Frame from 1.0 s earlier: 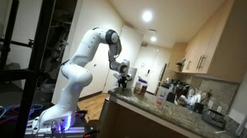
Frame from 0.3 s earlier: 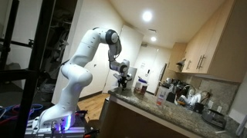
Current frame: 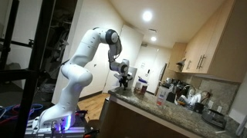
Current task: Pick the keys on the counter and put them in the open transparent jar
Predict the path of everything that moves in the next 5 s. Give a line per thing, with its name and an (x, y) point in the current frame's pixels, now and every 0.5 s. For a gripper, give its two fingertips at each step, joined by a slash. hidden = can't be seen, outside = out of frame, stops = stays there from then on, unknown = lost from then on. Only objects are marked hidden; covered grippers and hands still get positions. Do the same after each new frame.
keys: (125, 90) (125, 90) (125, 90) (125, 90) (125, 89) (126, 88) (127, 87) (130, 84) (131, 79) (140, 76) (151, 75)
gripper: (125, 90)/(121, 87) (128, 89)/(124, 87) (128, 90)/(124, 87) (126, 90)/(124, 89) (126, 89)/(125, 88) (126, 88)/(126, 88) (126, 87)/(126, 86) (131, 82)/(131, 82) (132, 75)/(132, 75) (146, 71)/(146, 71) (152, 71)/(152, 71)

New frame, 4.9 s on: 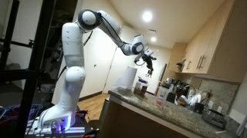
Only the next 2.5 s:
keys: (149, 74) (156, 79) (161, 82) (163, 83) (162, 87) (162, 90)
gripper: (153, 70)/(153, 70) (157, 77)/(157, 77) (163, 79)/(163, 79) (165, 82)/(165, 82) (165, 86)/(165, 86) (165, 88)/(165, 88)

